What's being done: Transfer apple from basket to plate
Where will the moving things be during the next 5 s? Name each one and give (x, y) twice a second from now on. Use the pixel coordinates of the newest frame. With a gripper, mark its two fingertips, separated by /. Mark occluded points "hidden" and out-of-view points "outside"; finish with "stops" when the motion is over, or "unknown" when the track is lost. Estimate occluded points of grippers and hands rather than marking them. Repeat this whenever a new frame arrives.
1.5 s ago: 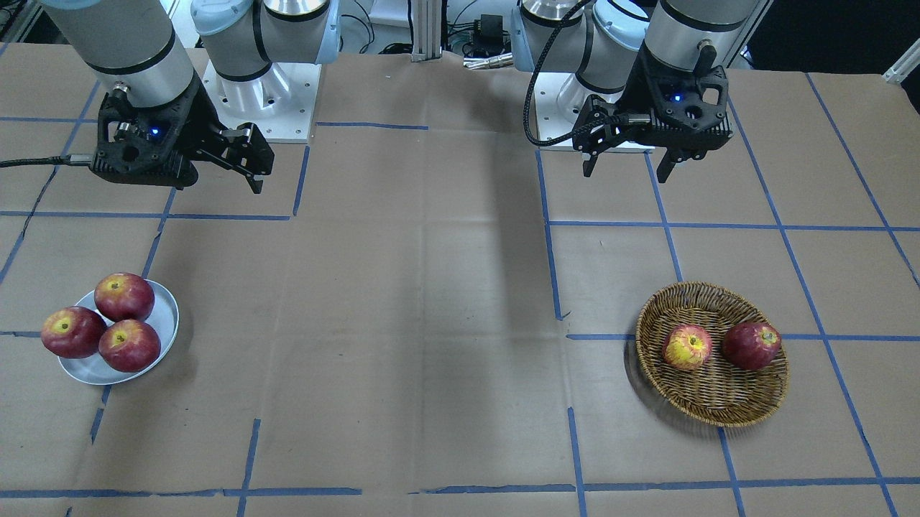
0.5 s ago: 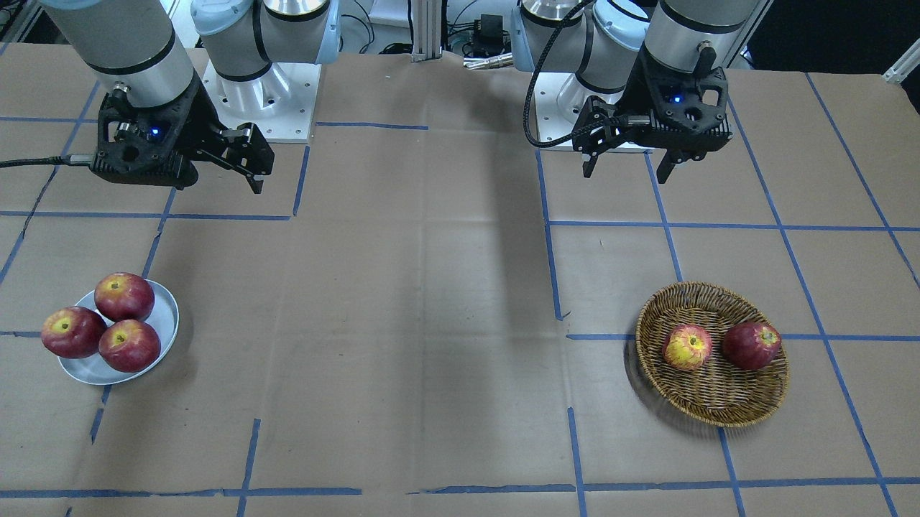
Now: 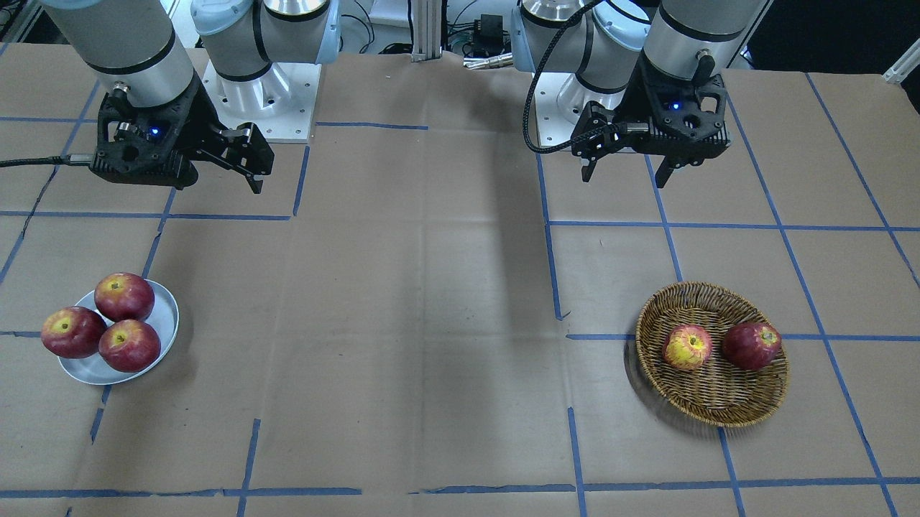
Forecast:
yellow-red apple: (689, 346) (689, 346) (689, 346) (689, 346) (689, 346) (689, 346) (689, 346) (689, 346) (696, 349) (653, 340) (559, 321)
robot's left gripper: (654, 184)/(587, 179) (651, 199)/(585, 193) (651, 205)/(586, 198) (681, 250)/(619, 240) (725, 321)/(666, 310) (724, 352)/(668, 338) (713, 356)/(660, 340) (707, 358)/(657, 342) (703, 359)/(669, 349) (695, 348)/(660, 342) (559, 326)/(523, 327)

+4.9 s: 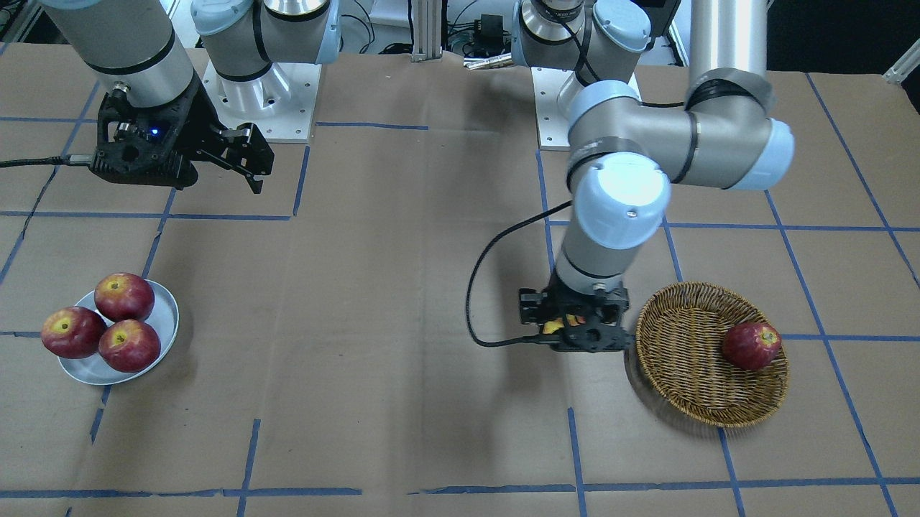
yellow-red apple: (566, 320) (507, 325) (449, 330) (421, 332) stops
robot's left gripper: (580, 328)/(544, 328) (458, 330)/(424, 333) (439, 334)/(407, 337) (441, 334)/(398, 337) (444, 328)/(388, 331) (535, 263)/(469, 257) (623, 204)/(557, 195) (634, 190)/(571, 181) stops
robot's right gripper: (256, 187)/(186, 183) (256, 187)/(186, 183) (256, 187)/(186, 183) (256, 187)/(186, 183) (256, 187)/(186, 183) (256, 187)/(186, 184) (254, 188)/(183, 184) (282, 211)/(210, 206) (401, 261)/(336, 253) (446, 312)/(388, 304) (446, 333)/(393, 327)

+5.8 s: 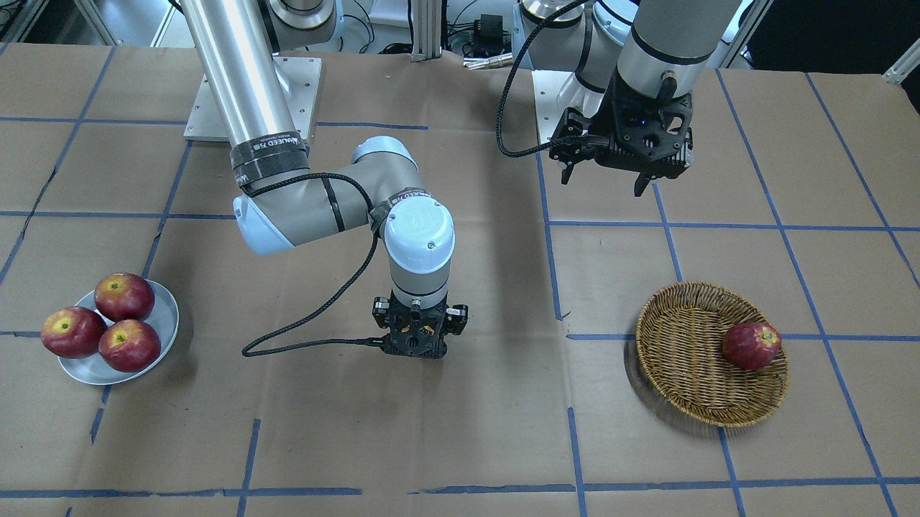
yellow-red apple: (421, 332) (355, 320) (277, 307) (143, 301) (79, 309) (62, 311) (75, 309) (87, 308) stops
robot's right gripper: (438, 334)/(401, 331) (426, 335)/(393, 333) (306, 304)/(266, 303) (134, 289)/(92, 290) (79, 299)/(39, 301) (95, 316)/(58, 318) (103, 317)/(66, 319) (105, 313)/(44, 316) (98, 293)/(27, 297) (164, 229)/(89, 230) (248, 194)/(176, 195)

